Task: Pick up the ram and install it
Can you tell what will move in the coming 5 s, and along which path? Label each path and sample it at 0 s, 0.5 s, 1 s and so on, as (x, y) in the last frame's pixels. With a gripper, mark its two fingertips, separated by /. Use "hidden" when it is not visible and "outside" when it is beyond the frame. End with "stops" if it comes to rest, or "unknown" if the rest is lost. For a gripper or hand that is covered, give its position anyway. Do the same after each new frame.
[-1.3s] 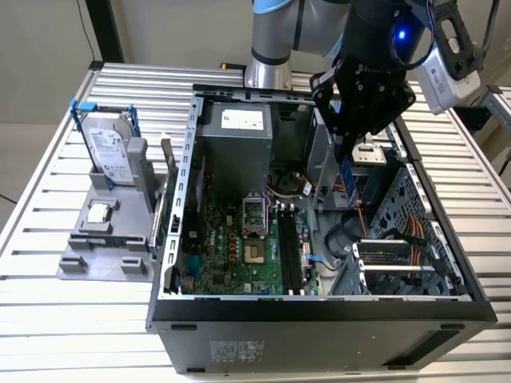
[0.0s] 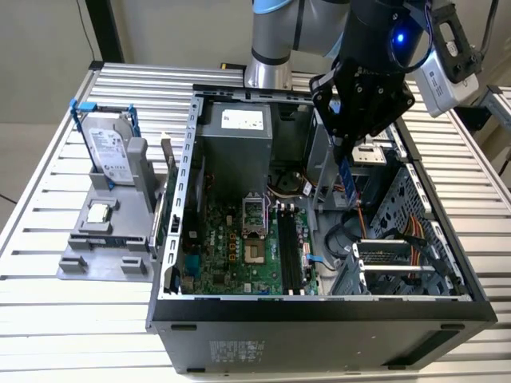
black robot gripper: (335, 164)/(343, 161) (335, 165)/(343, 163) (334, 166)/(342, 164) (334, 167)/(342, 165) (334, 168)/(342, 166) (334, 169)/(342, 167) (334, 169)/(341, 168) stops

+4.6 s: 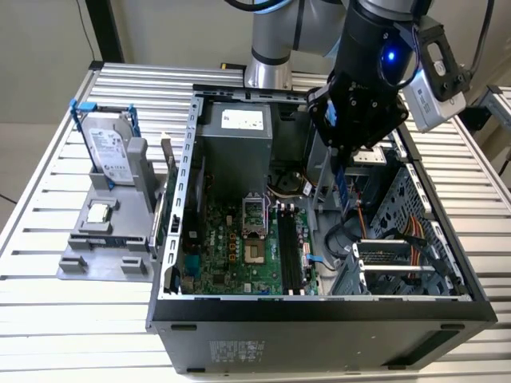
blue RAM stick: (338, 171) (337, 173) (337, 174) (336, 175) (336, 176) (335, 178) (335, 179) (335, 180) stops
black robot gripper: (333, 172)/(341, 171) (332, 173)/(340, 172) (331, 174)/(339, 173) (331, 176)/(339, 174) (331, 177)/(339, 176) (330, 178)/(338, 177) (330, 180)/(338, 178) (329, 181)/(337, 179) stops

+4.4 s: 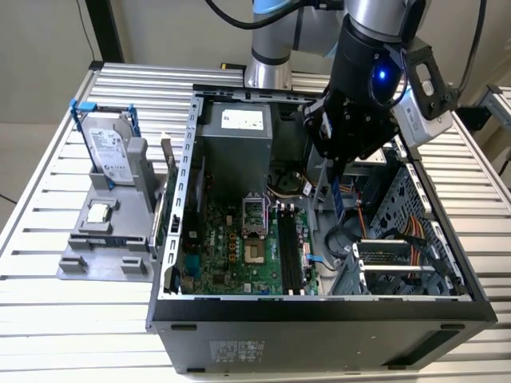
blue RAM stick: (334, 182) (334, 183) (333, 185) (333, 186) (333, 188) (332, 190) (331, 193) (330, 196) (330, 198) stops
black robot gripper: (329, 183)/(337, 181) (329, 184)/(337, 183) (329, 186)/(337, 184) (328, 187)/(336, 186) (328, 189)/(336, 188) (327, 190)/(335, 190) (326, 194)/(334, 193) (326, 197)/(334, 196) stops

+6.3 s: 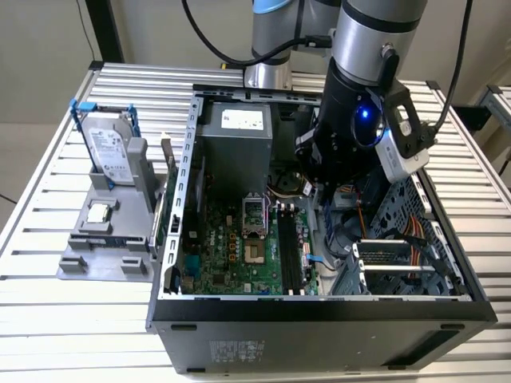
blue RAM stick: (327, 203) (326, 205) (325, 208) (324, 210) (322, 213) (321, 216) (319, 218) (317, 221) (316, 224) (314, 226) (313, 228)
black robot gripper: (323, 203)/(330, 202) (322, 205)/(329, 204) (321, 208)/(328, 207) (320, 210)/(327, 210) (318, 213)/(326, 212) (317, 216)/(324, 215) (315, 218)/(322, 218) (313, 221)/(320, 220) (312, 224)/(319, 223) (310, 226)/(318, 225) (309, 228)/(317, 228)

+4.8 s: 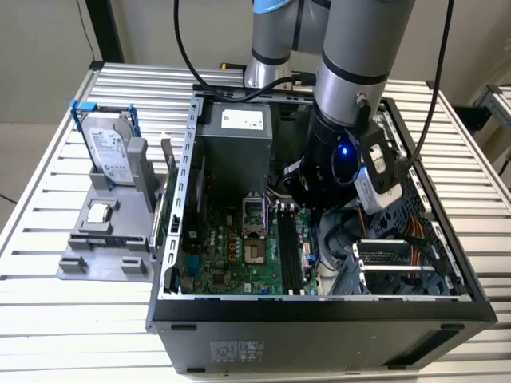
blue RAM stick: (314, 227) (313, 230) (311, 233) (310, 235) (308, 237) (308, 238) (306, 240) (305, 242) (304, 243) stops
black robot gripper: (310, 227)/(317, 227) (309, 230)/(316, 229) (308, 233)/(315, 232) (306, 235)/(313, 234) (304, 237)/(312, 236) (304, 238)/(311, 237) (302, 240)/(309, 239) (301, 242)/(308, 241) (300, 243)/(307, 242) stops

